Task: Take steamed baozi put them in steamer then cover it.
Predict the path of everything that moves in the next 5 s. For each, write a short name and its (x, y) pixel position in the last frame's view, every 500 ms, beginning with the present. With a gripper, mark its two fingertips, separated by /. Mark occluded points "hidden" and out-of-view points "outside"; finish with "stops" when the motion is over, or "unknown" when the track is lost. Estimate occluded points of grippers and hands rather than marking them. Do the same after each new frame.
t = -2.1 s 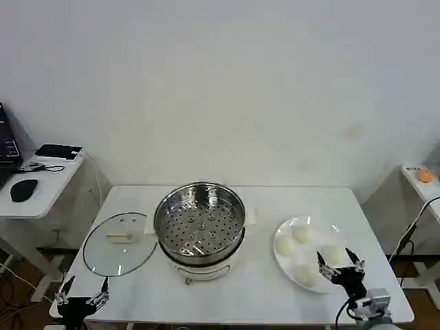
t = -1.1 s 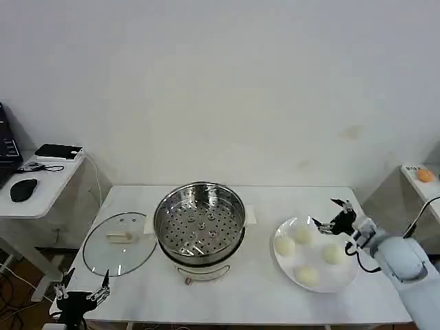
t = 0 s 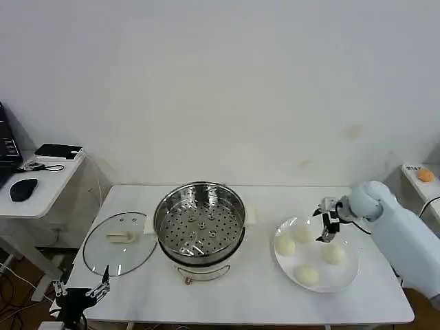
white baozi: (303, 234) (303, 234) (303, 234) (303, 233) (303, 220) (277, 184) (234, 174) (211, 187) (205, 194) (198, 201) (194, 203)
robot's left gripper: (77, 261)/(108, 262) (77, 261)/(108, 262) (76, 263)/(107, 264) (77, 265)/(108, 265) (77, 263)/(108, 263) (76, 264)/(107, 263) (72, 270)/(104, 269) (71, 274)/(102, 273) (74, 276)/(105, 274) stops
robot's right gripper: (311, 242)/(309, 222) (307, 247)/(305, 227) (305, 245)/(303, 226) (303, 243)/(302, 228) (301, 225)/(301, 210) (270, 186)/(267, 170) (230, 183)/(218, 169) (217, 195)/(201, 187) (212, 200)/(196, 194) (204, 207)/(188, 202) (204, 206)/(184, 198)

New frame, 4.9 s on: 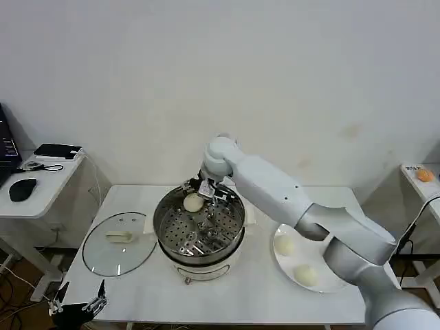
white baozi: (285, 245) (285, 245) (285, 245) (285, 245) (285, 245) (285, 245) (285, 245) (285, 245) (285, 245) (285, 244) (288, 232)
robot's left gripper: (72, 278)/(103, 276) (72, 278)/(103, 275) (73, 266)/(104, 265) (78, 258)/(109, 258) (80, 258)/(110, 258) (79, 259)/(109, 259) (79, 259)/(109, 259) (79, 260)/(109, 260) (79, 261)/(108, 261) (79, 261)/(108, 261) (81, 258)/(110, 258)
robot's right gripper: (204, 207)/(184, 199) (207, 198)/(186, 187) (225, 179)/(212, 158) (272, 194)/(268, 172) (286, 223)/(283, 202) (282, 241)/(279, 220) (285, 252)/(282, 232) (286, 256)/(283, 236) (284, 259)/(281, 238) (283, 255)/(281, 239) (287, 240)/(285, 223)

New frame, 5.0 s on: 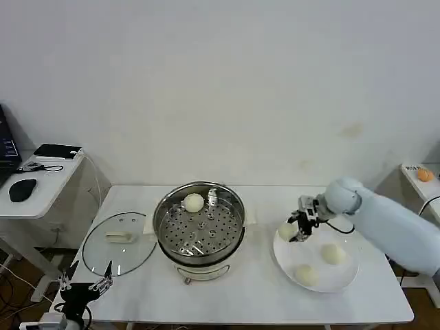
white baozi: (288, 232) (278, 196) (236, 186) (203, 201) (184, 212) (178, 220) (177, 223) stops
robot's left gripper: (81, 258)/(110, 258) (77, 252)/(107, 252) (74, 247)/(105, 247) (71, 246)/(103, 245) (71, 245)/(103, 244) (69, 246)/(101, 245) (69, 247)/(101, 245) (72, 246)/(104, 245) (76, 248)/(108, 247) (79, 252)/(111, 251) (81, 256)/(112, 256)
robot's right gripper: (287, 240)/(285, 223) (271, 205)/(269, 187) (230, 200)/(227, 183) (197, 216)/(194, 199) (181, 227)/(179, 210) (178, 234)/(175, 217) (177, 237)/(173, 215) (207, 219)/(201, 197) (270, 224)/(263, 201) (304, 268)/(297, 245) (312, 283)/(304, 260)

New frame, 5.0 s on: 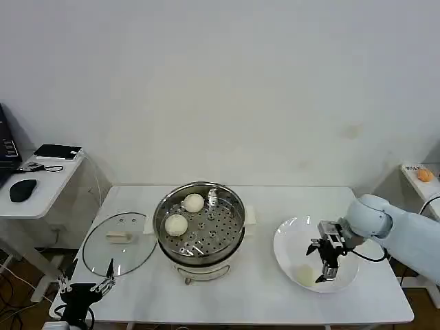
white baozi: (307, 275) (307, 275) (307, 275) (306, 274) (306, 270) (292, 251) (252, 219) (212, 197) (209, 217) (202, 231) (199, 241)
robot's left gripper: (81, 256)/(112, 256) (81, 258)/(111, 257) (79, 259)/(110, 259) (79, 259)/(110, 258) (79, 258)/(109, 258) (79, 254)/(109, 253) (79, 252)/(109, 250) (73, 254)/(105, 253) stops
robot's right gripper: (312, 283)/(304, 260) (312, 286)/(305, 263) (308, 286)/(302, 263) (306, 286)/(300, 266) (305, 284)/(299, 266) (302, 258)/(296, 240) (261, 207)/(253, 188) (217, 211)/(202, 195) (217, 228)/(199, 219) (212, 240)/(192, 235) (210, 248)/(190, 244)

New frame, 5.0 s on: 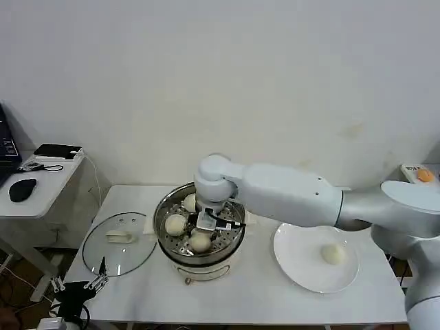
robot's left gripper: (72, 256)/(103, 254) (72, 257)/(103, 254) (73, 255)/(104, 253) (78, 244)/(109, 243) (86, 244)/(116, 245) (89, 249)/(119, 249) stops
robot's right gripper: (210, 248)/(190, 244) (210, 252)/(184, 248) (210, 232)/(186, 224) (247, 209)/(233, 187) (300, 233)/(295, 211) (322, 255)/(318, 234) (333, 262)/(328, 241) (333, 265)/(328, 244) (333, 267)/(328, 246) (332, 265)/(328, 249) (332, 258)/(329, 242)

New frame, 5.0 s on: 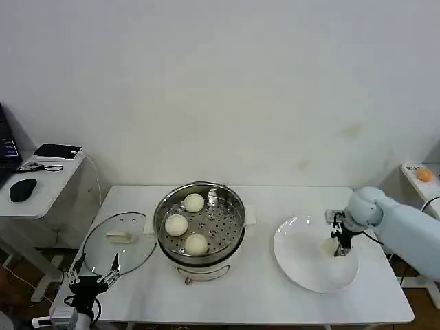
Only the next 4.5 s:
white baozi: (333, 247) (297, 213) (243, 190) (219, 206) (221, 213) (222, 218) stops
robot's left gripper: (88, 251)/(116, 251) (87, 248)/(116, 248) (84, 242)/(114, 242) (82, 239)/(113, 238) (83, 238)/(114, 238) (84, 239)/(115, 239) (86, 240)/(116, 240) (93, 243)/(122, 244) (89, 240)/(119, 242) (84, 234)/(112, 242)
robot's right gripper: (332, 258)/(329, 242) (294, 221)/(291, 204) (242, 203)/(240, 185) (220, 219)/(216, 202) (222, 225)/(218, 209) (223, 229)/(218, 208) (223, 201)/(221, 178) (235, 136)/(247, 112) (277, 144)/(299, 130) (305, 193)/(327, 189)

